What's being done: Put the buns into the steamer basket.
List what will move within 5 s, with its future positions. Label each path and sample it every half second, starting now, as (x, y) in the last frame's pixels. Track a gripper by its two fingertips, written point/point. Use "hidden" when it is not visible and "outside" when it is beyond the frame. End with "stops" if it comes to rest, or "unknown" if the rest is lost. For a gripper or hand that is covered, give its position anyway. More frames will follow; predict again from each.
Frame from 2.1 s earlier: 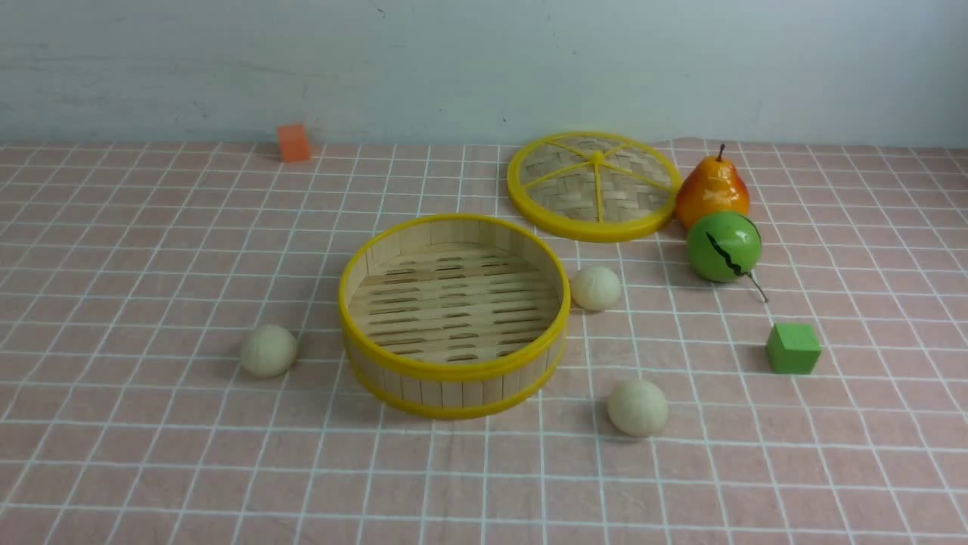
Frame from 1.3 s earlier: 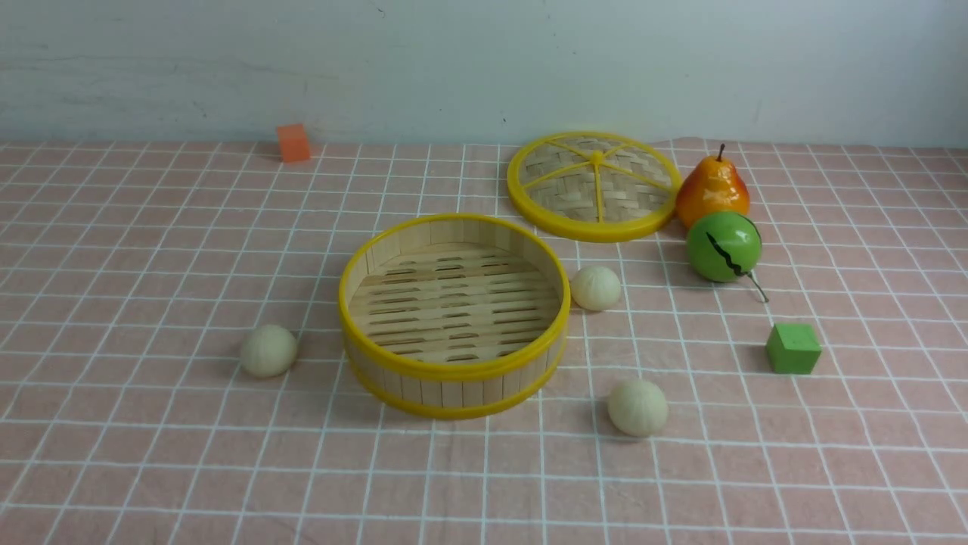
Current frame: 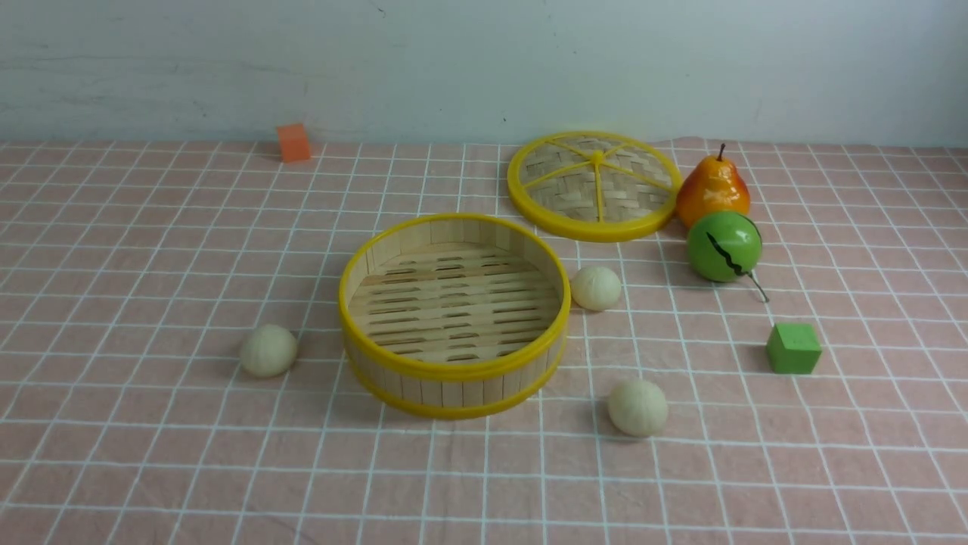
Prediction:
white bun: (268, 350) (268, 350) (268, 350) (268, 351) (268, 353) (349, 224) (393, 309) stops
white bun: (596, 288) (596, 288) (596, 288) (596, 288) (596, 288) (596, 288) (596, 288) (596, 288) (596, 289) (562, 293) (472, 303)
robot's left gripper: outside outside (224, 332)/(224, 332) (246, 307)/(291, 307) (260, 340)/(287, 339) (352, 214)/(353, 214) (381, 296)/(419, 302) (257, 155)/(298, 159) (153, 365)/(154, 365) (80, 462)/(81, 462) (91, 450)/(91, 450)
robot's right gripper: outside outside (897, 428)/(900, 427) (805, 453)/(808, 451) (796, 458)/(800, 455) (785, 451)/(791, 448) (767, 452)/(783, 445) (630, 284)/(676, 268) (577, 273)/(614, 262) (591, 228)/(593, 227) (463, 296)/(471, 289)

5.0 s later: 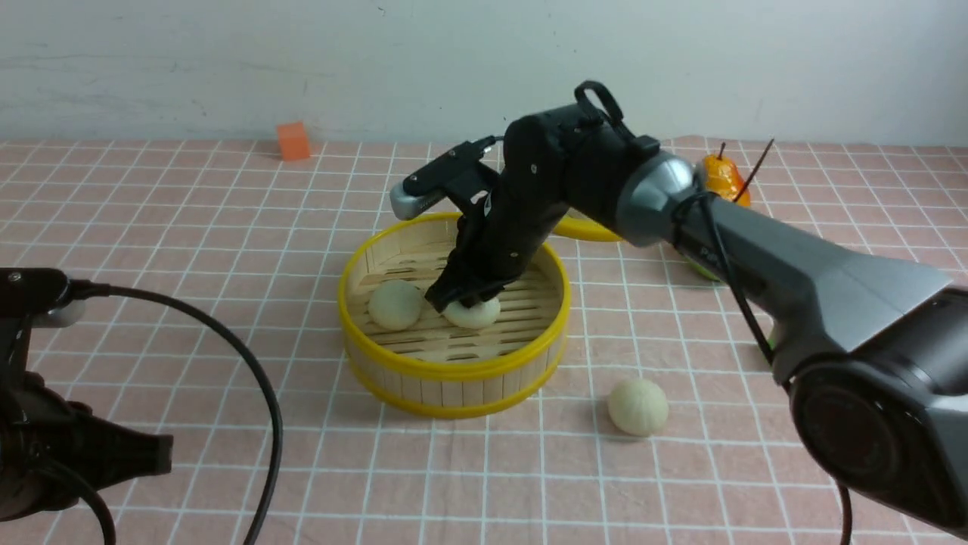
white bun: (637, 407) (637, 407) (643, 397) (649, 386) (588, 247) hidden hidden hidden (528, 300) stops
robot's left gripper: (91, 450)/(91, 450) (82, 465)/(82, 465) (122, 454)/(124, 454) (126, 458)/(129, 458) (127, 462)/(131, 462) (128, 471)/(133, 471) (137, 473)/(143, 473) (60, 422)/(65, 423) (73, 484)/(81, 486) (73, 497)/(82, 499) (72, 504)/(83, 506)
robot's right gripper: (463, 296)/(471, 289) (493, 200)/(558, 167) (599, 402)/(637, 378) (642, 371)/(644, 369) (507, 193)/(509, 190) (523, 290)/(526, 285) (501, 306)/(530, 262) (710, 52)/(716, 48) (801, 431)/(801, 431) (796, 512)/(797, 510) outside

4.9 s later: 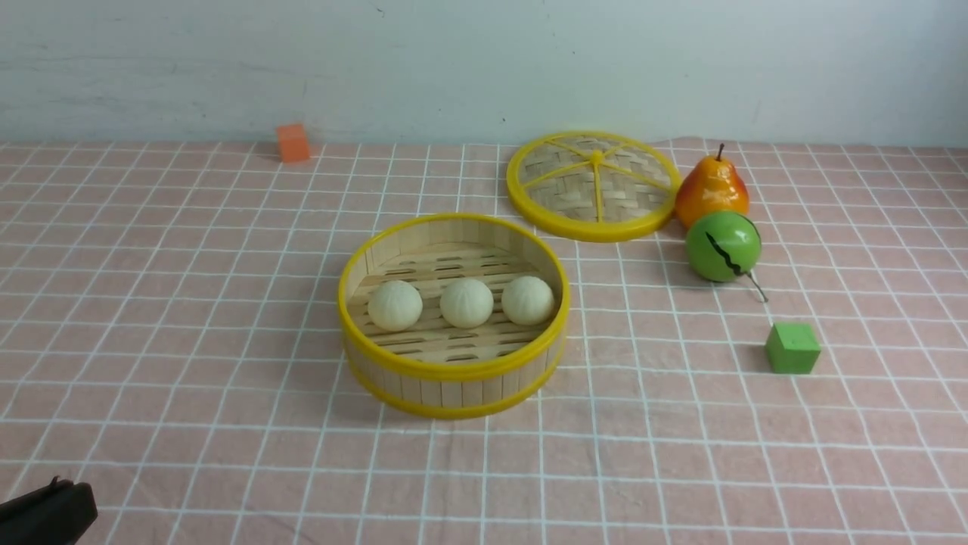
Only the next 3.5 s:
robot's left gripper: (72, 503)/(82, 505) (71, 506)/(82, 508) (69, 506)/(84, 509) outside outside stops

